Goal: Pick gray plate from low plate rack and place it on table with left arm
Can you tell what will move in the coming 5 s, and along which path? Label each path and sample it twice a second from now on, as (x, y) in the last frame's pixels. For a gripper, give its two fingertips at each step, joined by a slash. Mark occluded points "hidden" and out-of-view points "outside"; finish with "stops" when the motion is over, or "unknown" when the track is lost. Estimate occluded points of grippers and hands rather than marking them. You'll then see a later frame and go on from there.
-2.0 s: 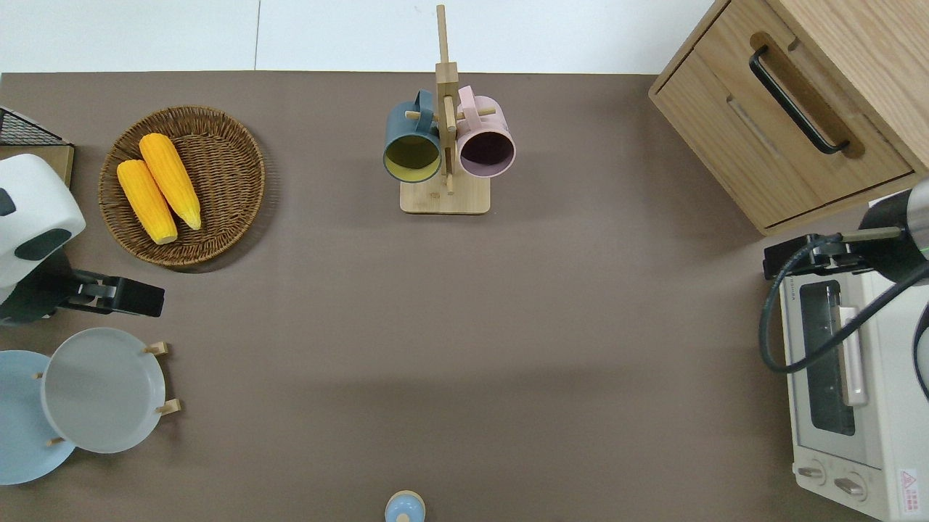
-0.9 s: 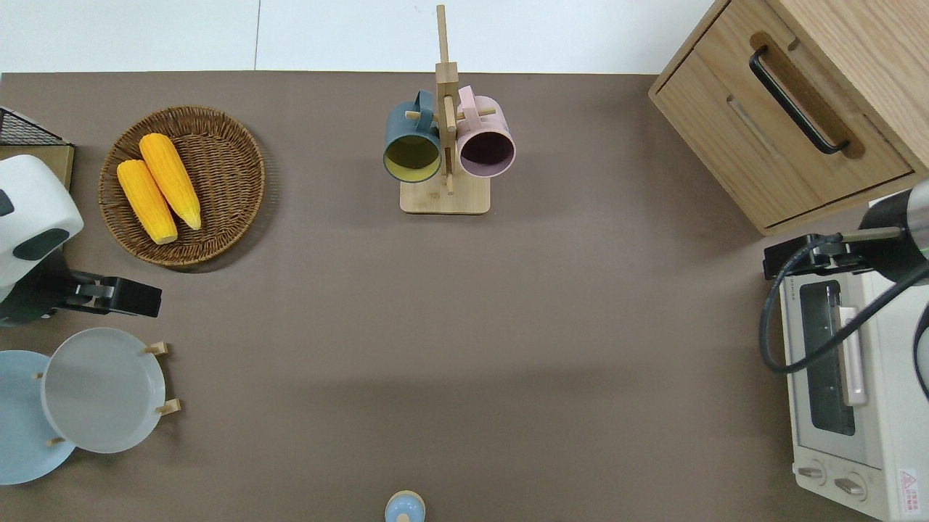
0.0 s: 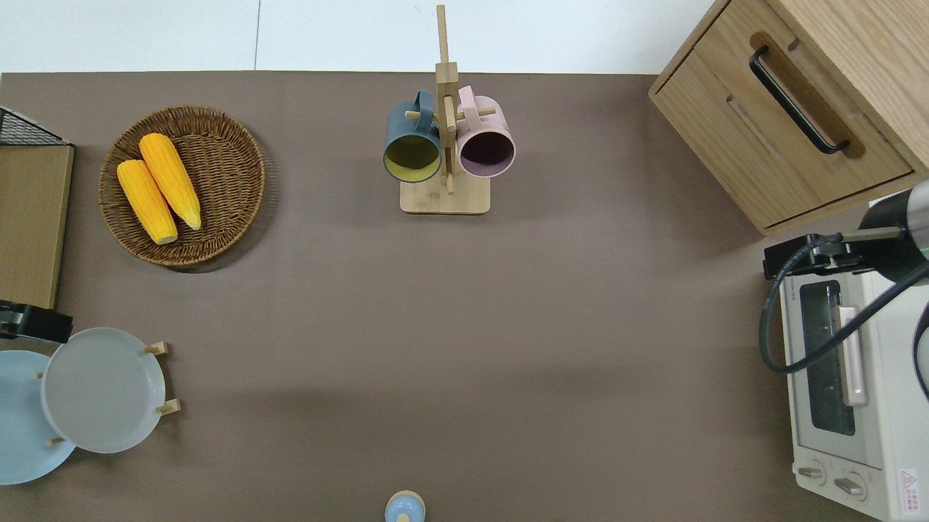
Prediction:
gray plate: (103, 390) (103, 390) (103, 390) (103, 390) (104, 390) (104, 389) (88, 393) (72, 397) (68, 401) (86, 408) (157, 414)
robot's left gripper: (65, 334)/outside (83, 367)/(4, 357) (78, 388)/(5, 377) (96, 393)/(27, 384) (105, 394)/(40, 386) (91, 392)/(63, 389) (81, 391)/(73, 390) (62, 392)/(55, 391) (24, 398)/(17, 398) (51, 404)/(43, 404) (128, 413)/(121, 413)

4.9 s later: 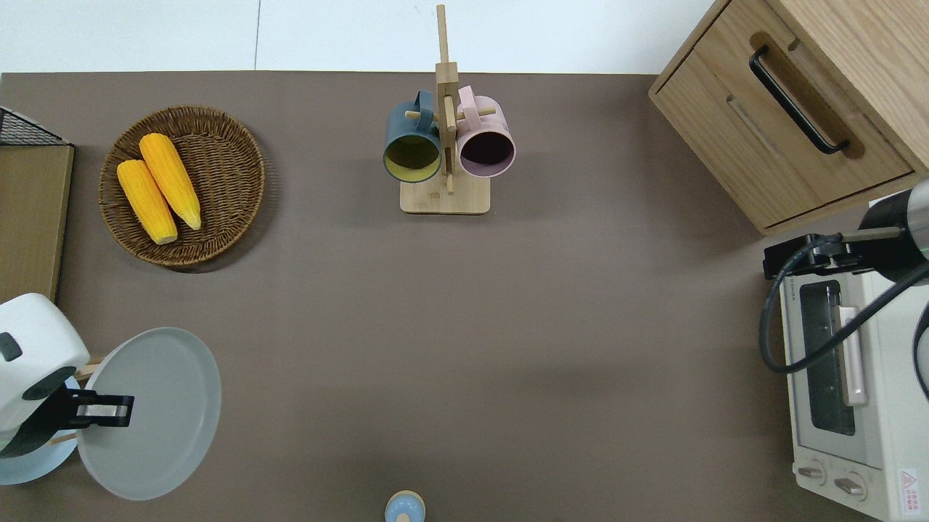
gray plate: (149, 413) (209, 419) (227, 416) (241, 413) (255, 410) (261, 406) (262, 403) (265, 397) stops
robot's left gripper: (120, 411)/(113, 410) (179, 413)/(173, 413) (207, 406)/(202, 405) (216, 411)/(211, 410) (233, 399)/(229, 398) (239, 396)/(236, 394) (241, 392)/(234, 388) (248, 387)/(211, 369) (239, 363)/(199, 347) (208, 327)/(157, 318) (163, 295)/(94, 291)

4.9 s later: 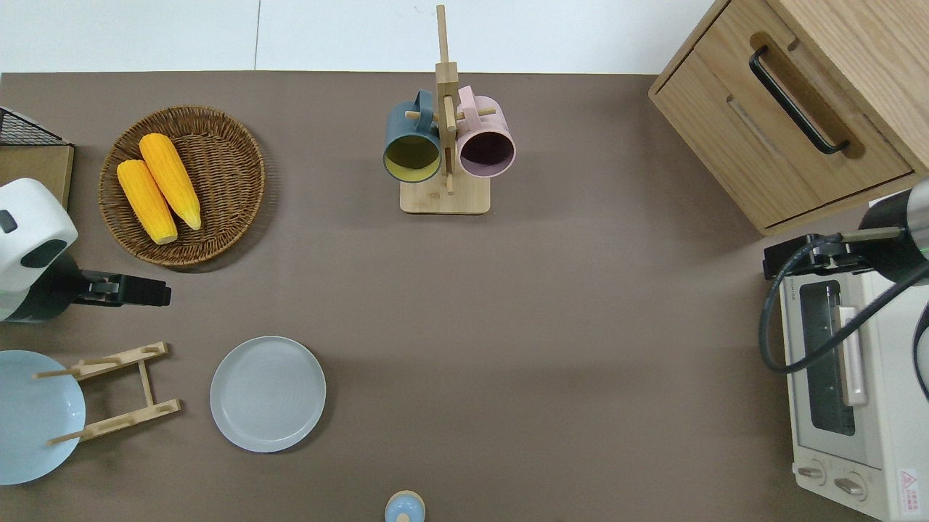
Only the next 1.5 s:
robot's left gripper: (167, 297)/(100, 294) (139, 292)/(61, 291) (139, 306)/(57, 303) (170, 309)/(91, 302)

